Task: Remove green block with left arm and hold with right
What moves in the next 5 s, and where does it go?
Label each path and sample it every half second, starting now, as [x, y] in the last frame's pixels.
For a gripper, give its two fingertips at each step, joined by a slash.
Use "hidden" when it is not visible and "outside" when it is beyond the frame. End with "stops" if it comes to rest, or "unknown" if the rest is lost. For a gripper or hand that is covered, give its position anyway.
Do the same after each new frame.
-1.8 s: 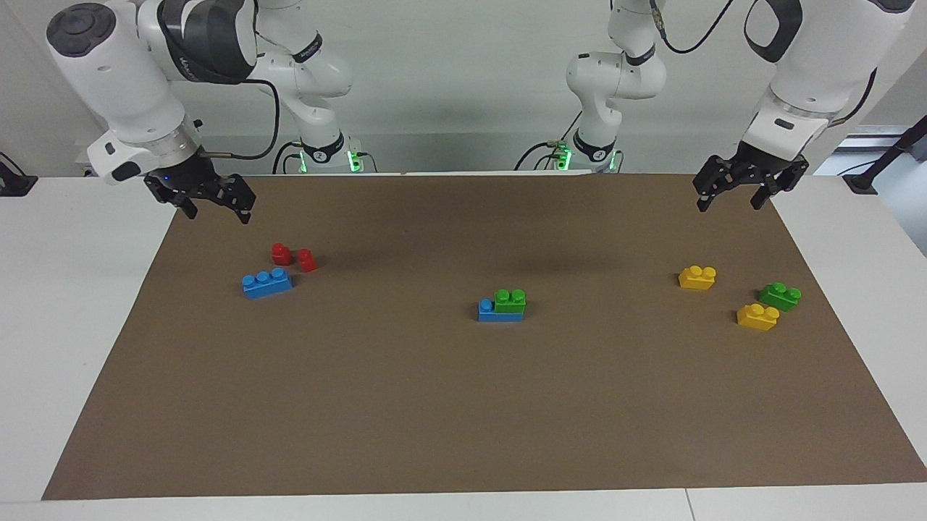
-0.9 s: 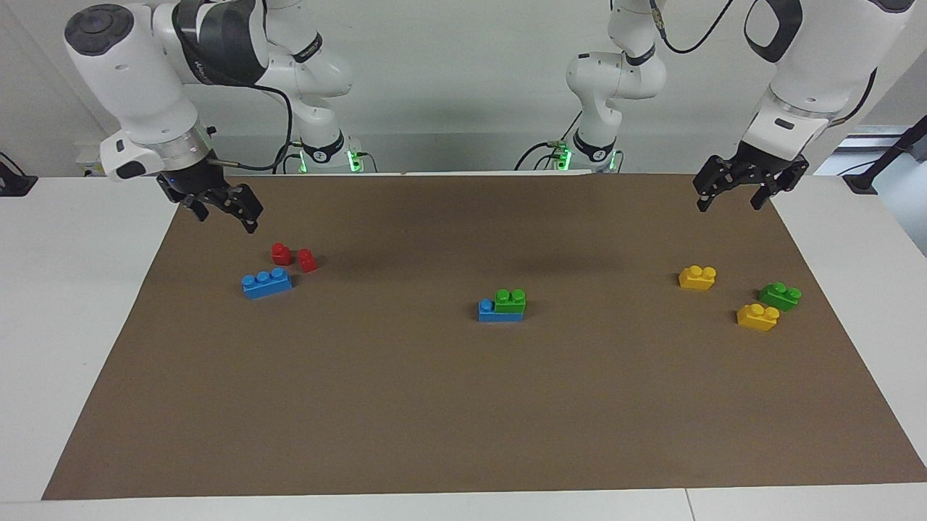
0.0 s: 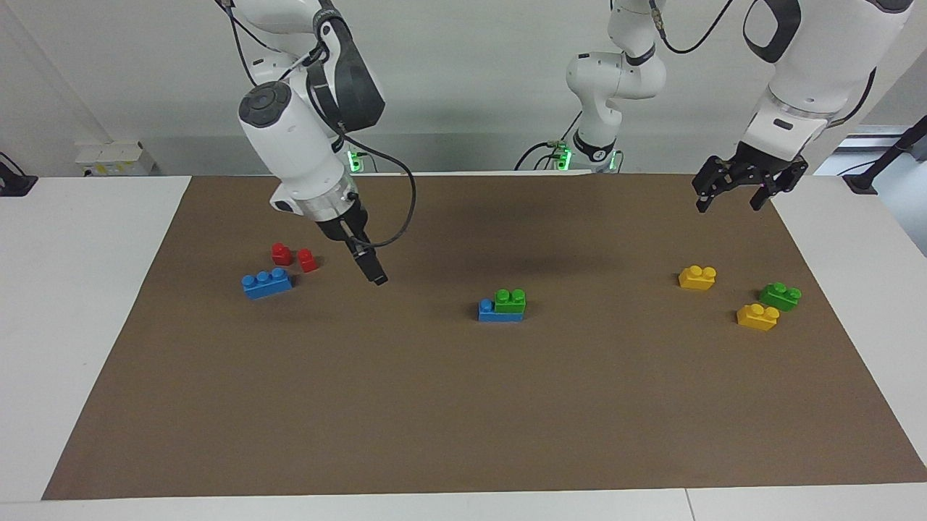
robot's left gripper: [705, 208]/[756, 205] [700, 223]/[749, 220] [661, 236]/[703, 226] [613, 250]/[639, 228] [578, 251]/[590, 223] [557, 248]/[560, 217] [531, 263]/[525, 231] [520, 289]/[511, 258] [519, 306]/[509, 275] [520, 310]/[510, 278] [524, 314]/[515, 282]
robot's right gripper: [364, 249]/[380, 280] [415, 255]/[426, 288] [447, 280]/[451, 315] [461, 283]/[464, 317] [471, 287]/[474, 321] [475, 287]/[479, 318] [474, 291]/[477, 320] [476, 292]/[478, 321] [478, 292]/[481, 319] [479, 303]/[480, 314] [479, 303]/[480, 314]

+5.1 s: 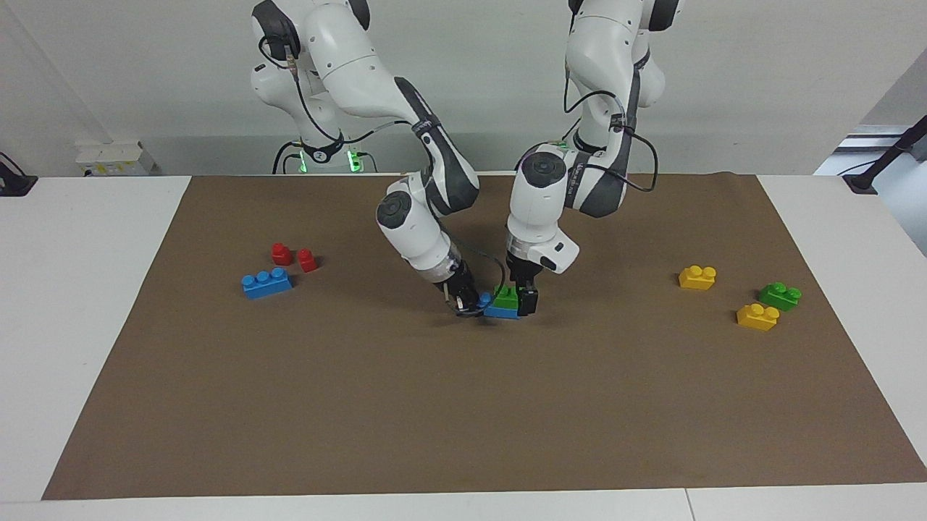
green block: [508, 298] [508, 299] [508, 300] [536, 289] [591, 289] [647, 302] [675, 318] [687, 329] [694, 331] stops
long blue block: [498, 307] [498, 309] [498, 310] [492, 314] [429, 322] [344, 324] [309, 319] stops
robot's left gripper: [523, 315]/[515, 283] [519, 313]/[515, 292] [517, 309]/[515, 297] [540, 295]/[537, 282] [604, 301]/[601, 288] [667, 311]/[666, 298] [688, 331]/[689, 319] [700, 341]/[702, 330] [706, 343]/[707, 331] [706, 349]/[708, 326] [719, 354]/[723, 323]
robot's right gripper: [479, 303]/[480, 314] [479, 303]/[480, 315] [478, 305]/[479, 317] [475, 307]/[476, 319] [428, 321]/[428, 335] [295, 325]/[293, 339] [296, 319]/[295, 331] [295, 318]/[296, 329] [294, 317]/[295, 328] [289, 311]/[292, 329] [258, 297]/[265, 331]

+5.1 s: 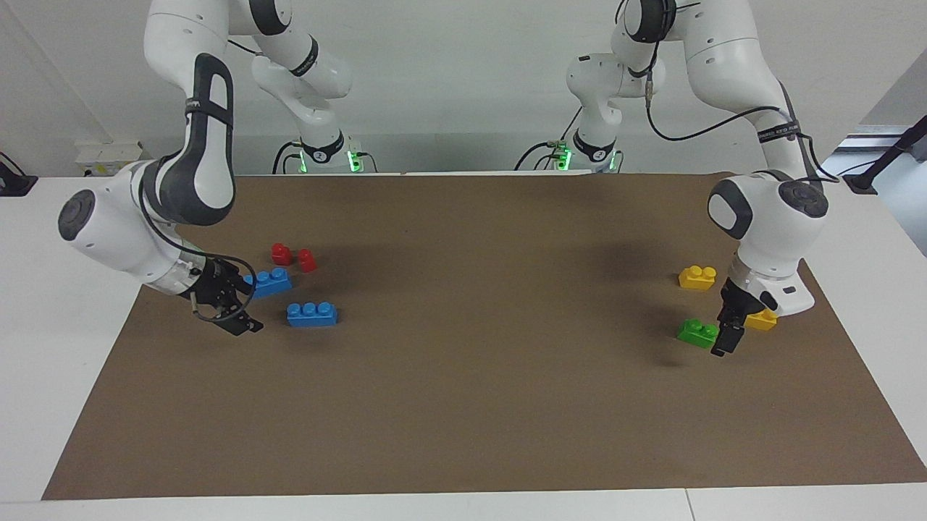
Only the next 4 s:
robot's left gripper: [721, 352]/[726, 321] [724, 312]/[745, 289] [728, 264]/[767, 252] [717, 209]/[763, 203] [712, 194]/[760, 191] [711, 194]/[759, 191] stops
robot's right gripper: [252, 293]/[259, 327] [232, 245]/[265, 263] [232, 204]/[279, 213] [216, 207]/[265, 211] stops

